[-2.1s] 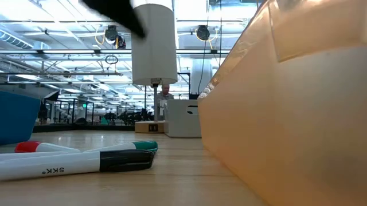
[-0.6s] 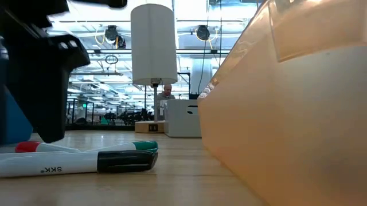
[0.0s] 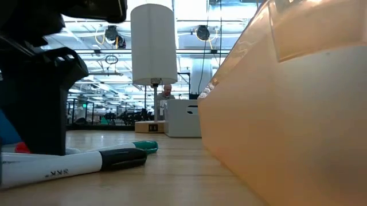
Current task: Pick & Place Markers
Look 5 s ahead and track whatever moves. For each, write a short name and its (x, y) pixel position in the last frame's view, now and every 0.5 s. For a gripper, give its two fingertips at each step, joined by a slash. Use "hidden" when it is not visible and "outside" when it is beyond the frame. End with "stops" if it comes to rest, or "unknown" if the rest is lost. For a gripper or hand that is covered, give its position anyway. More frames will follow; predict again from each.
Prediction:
yellow-capped marker: (20, 160) (19, 159) (18, 159) (17, 159) (17, 159) (17, 159) (46, 114) (157, 63) (189, 28) (198, 4) (198, 5)
black-capped marker: (68, 166) (71, 165) (75, 164) (78, 164) stops
robot's left gripper: (54, 168)/outside (51, 167)/outside (18, 149)/outside outside outside outside outside (152, 42)/(152, 41) (196, 4)/(196, 1) (199, 2)/outside (199, 8)/(197, 5)
robot's right gripper: outside outside outside outside outside outside outside (279, 4)/(259, 21) (243, 20)/(241, 26) outside outside

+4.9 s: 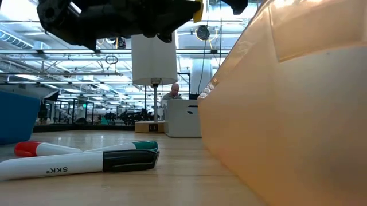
robot's left gripper: (199, 6)/(198, 4) (198, 3)/(196, 1) (198, 4)/(197, 2) (200, 7)/(198, 3) (184, 31)/(187, 25) (158, 28)/(155, 7) (160, 47)/(157, 27) (130, 73)/(110, 59) (56, 131)/outside (63, 135)/(15, 143) (58, 129)/(2, 134)
robot's right gripper: outside outside/(190, 1) outside outside outside outside outside outside outside stops

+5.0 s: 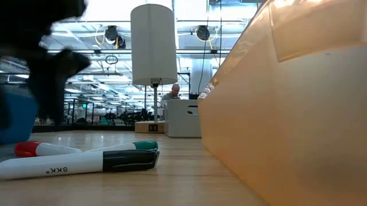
red-capped marker: (50, 150) (50, 150) (53, 149) (58, 147) (63, 144) hidden hidden hidden hidden hidden hidden
green-capped marker: (117, 151) (117, 151) (119, 151) (124, 151) (129, 151) stops
robot's left gripper: (58, 129)/(2, 134) (71, 104)/(35, 101) (49, 140)/outside (42, 166)/(3, 175) (44, 162)/(36, 163) (138, 12)/(136, 10) outside outside outside outside outside

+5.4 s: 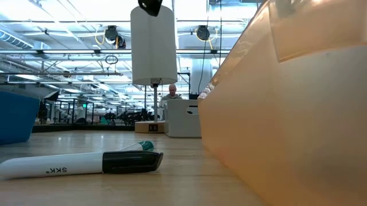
robot's left gripper: outside outside (148, 58)/(141, 49) (44, 76)/(4, 56) (3, 42)/outside (29, 130)/(3, 134) (32, 166)/(11, 174) outside (63, 98)/(58, 87) (62, 114)/(61, 110) (26, 181)/(16, 188)

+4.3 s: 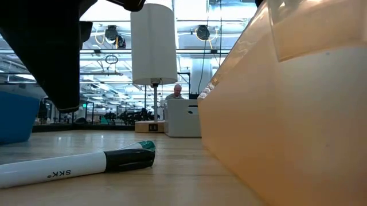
black-capped marker: (73, 167) (79, 167) (85, 156) (93, 96) (102, 36) hidden hidden hidden hidden hidden hidden
green-capped marker: (130, 151) (130, 151) (128, 151) (126, 151) (123, 151) stops
robot's left gripper: (68, 113)/(68, 109) (31, 167)/(23, 171) (38, 181)/(19, 192) (67, 168)/(64, 171) (74, 1)/(72, 0) (144, 43)/(143, 41) outside outside outside (112, 89)/(101, 79) (103, 154)/(110, 162)
robot's right gripper: outside outside outside outside outside outside/(233, 23) outside/(192, 10) outside/(201, 5) outside outside outside

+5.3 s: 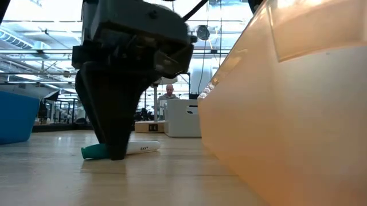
green-capped marker: (120, 150) (87, 124) hidden hidden hidden hidden hidden hidden hidden hidden hidden
robot's left gripper: (86, 163)/(91, 171) (76, 132)/(75, 133) outside outside outside outside outside outside outside (77, 15)/outside (69, 29)/(44, 9)

